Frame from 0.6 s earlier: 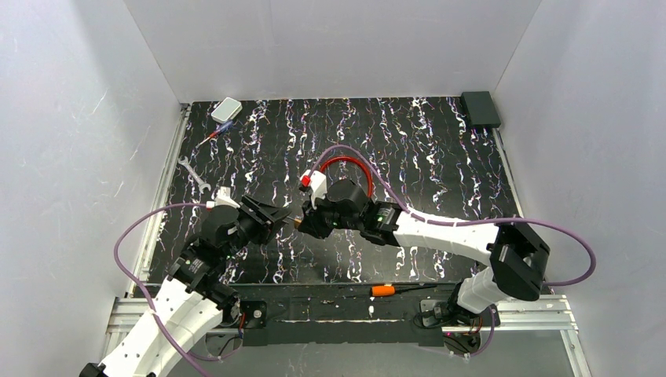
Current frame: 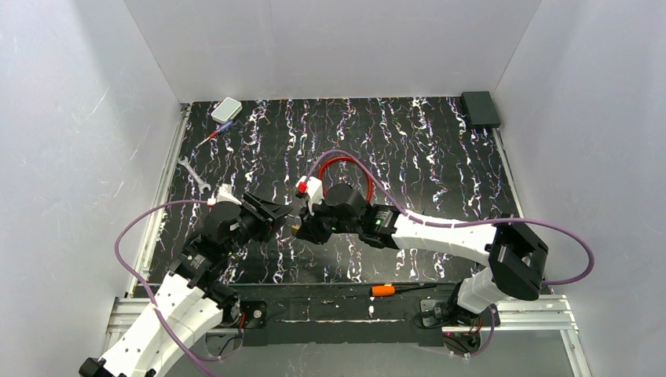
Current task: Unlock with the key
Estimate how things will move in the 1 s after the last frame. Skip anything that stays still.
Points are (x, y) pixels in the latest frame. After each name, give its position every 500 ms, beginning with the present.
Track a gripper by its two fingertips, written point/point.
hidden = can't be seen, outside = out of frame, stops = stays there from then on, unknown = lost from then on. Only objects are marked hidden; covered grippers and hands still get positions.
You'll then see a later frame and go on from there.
small silver keys: (291, 219) (288, 218) (274, 218)
robot's left gripper: (286, 217)/(291, 208) (279, 216)/(285, 207) (231, 220)/(259, 211)

